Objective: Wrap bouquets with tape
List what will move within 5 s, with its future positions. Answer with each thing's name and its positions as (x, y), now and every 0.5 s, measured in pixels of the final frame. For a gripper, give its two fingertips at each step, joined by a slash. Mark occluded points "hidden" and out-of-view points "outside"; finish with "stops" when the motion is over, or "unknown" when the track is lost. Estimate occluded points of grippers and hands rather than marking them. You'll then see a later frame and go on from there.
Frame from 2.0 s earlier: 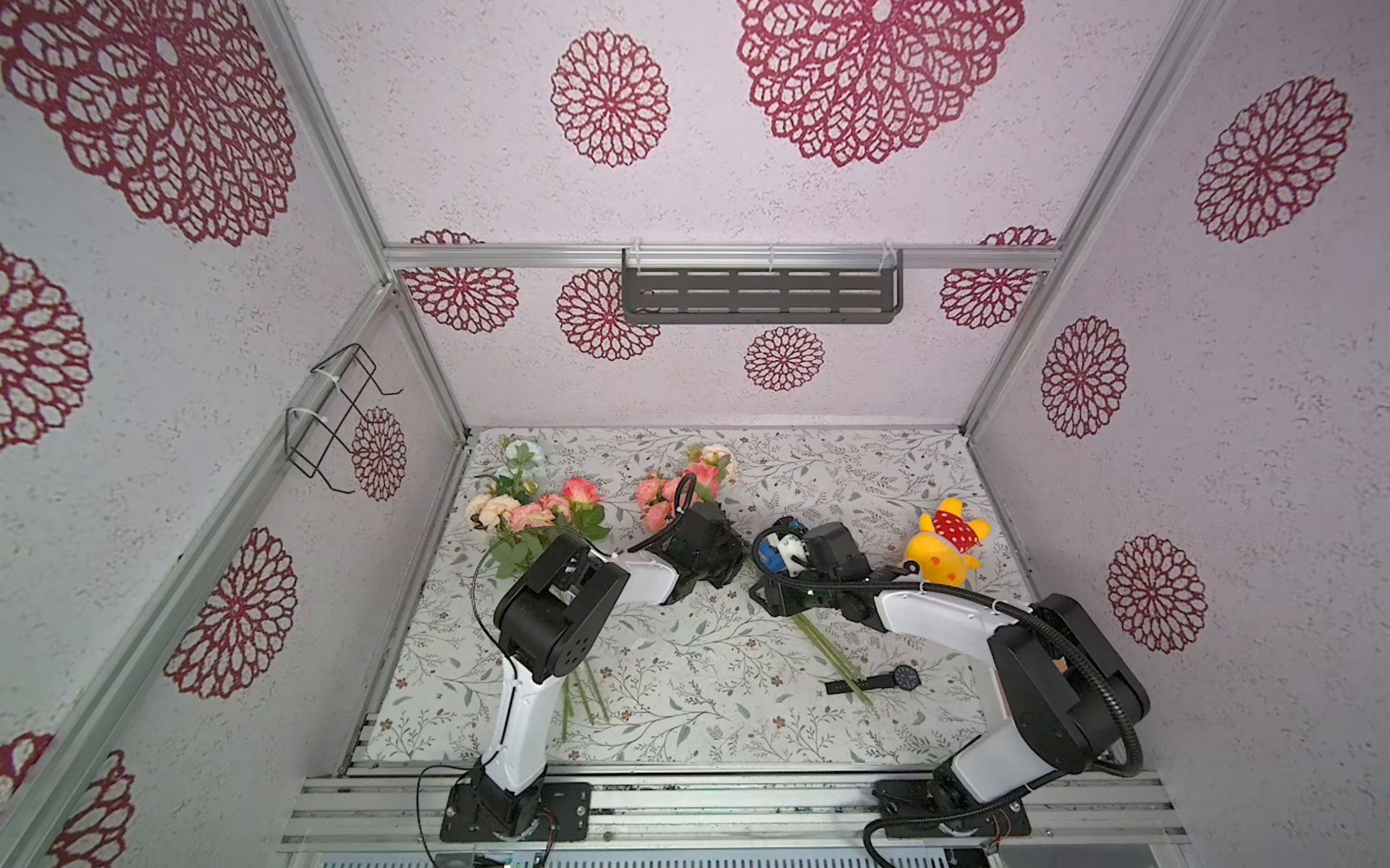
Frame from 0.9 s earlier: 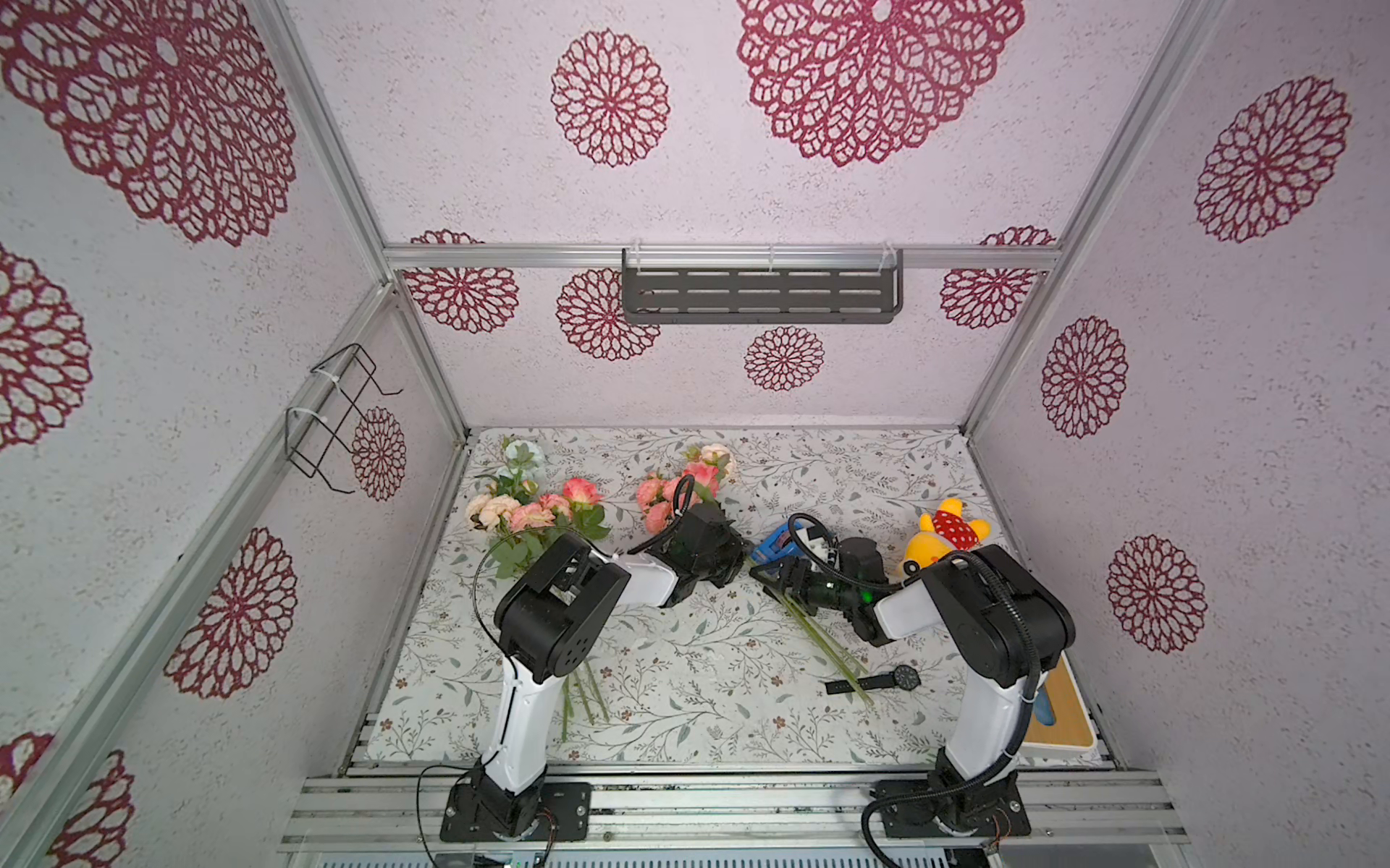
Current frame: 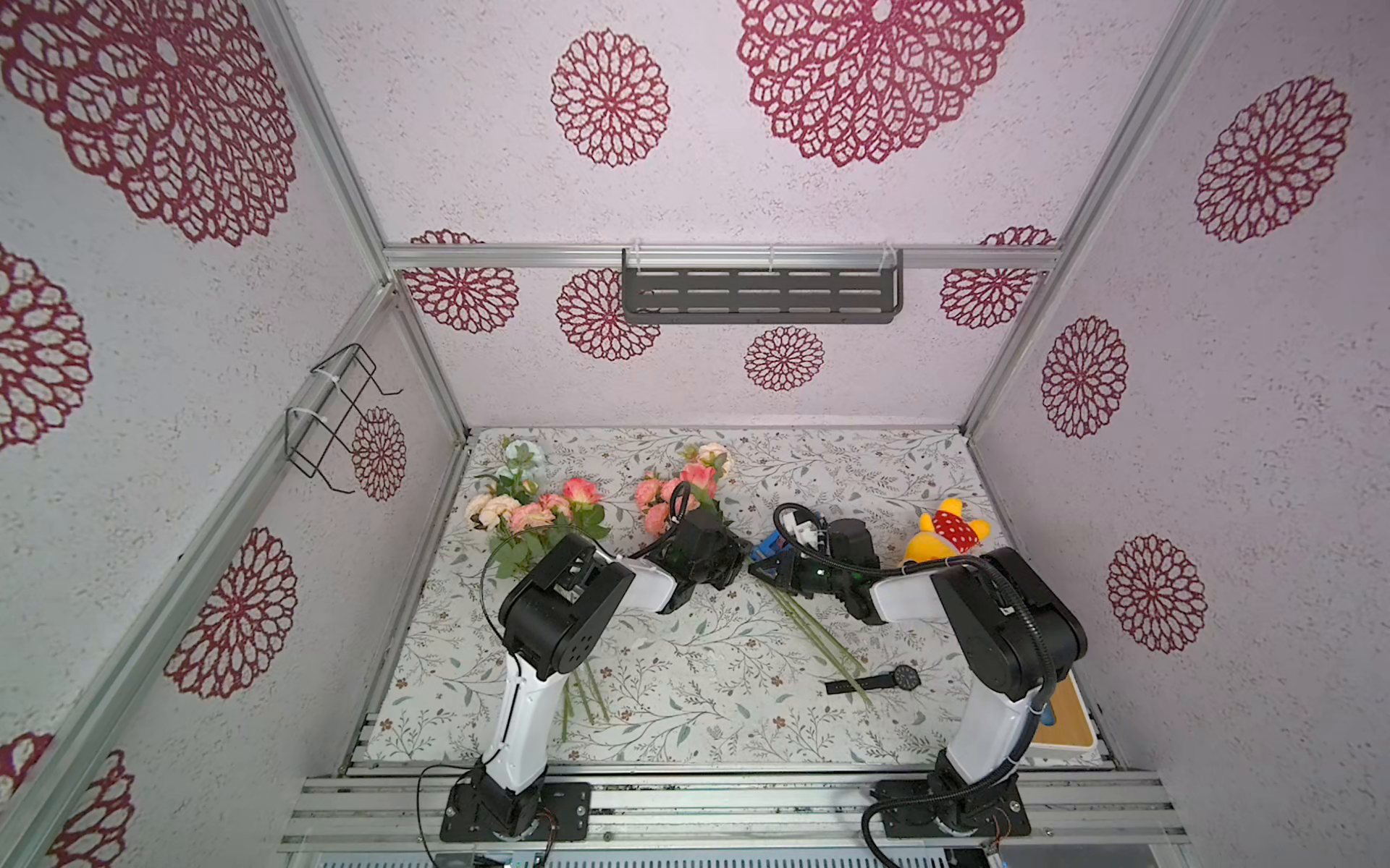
robot's right gripper: (750, 570)/(752, 571) (742, 575)/(746, 574) (747, 587)/(767, 585) (770, 607)/(779, 611) (775, 606)/(777, 606) (777, 603)/(780, 602) (776, 599)/(779, 598) (777, 599)/(780, 598) (775, 597)/(778, 597) stops

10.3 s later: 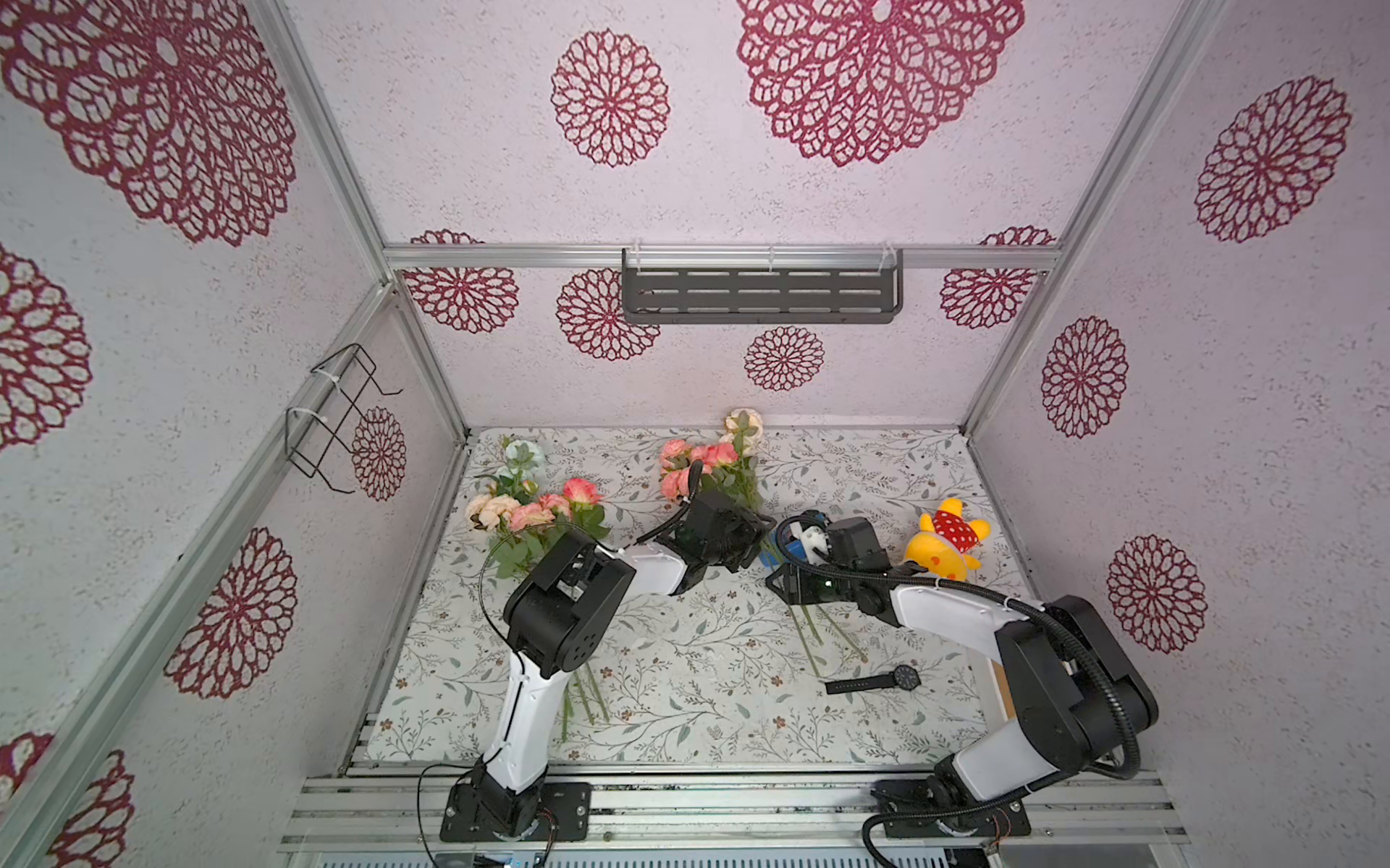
robot's right gripper: (767, 584)/(788, 582) (769, 594)/(792, 590) (772, 594)/(817, 588) (787, 584)/(825, 587) (777, 586)/(798, 588) (771, 582)/(794, 579) (780, 566)/(824, 565) (782, 575)/(810, 571) (789, 572)/(791, 572) (783, 568)/(786, 567) (775, 572)/(777, 572)

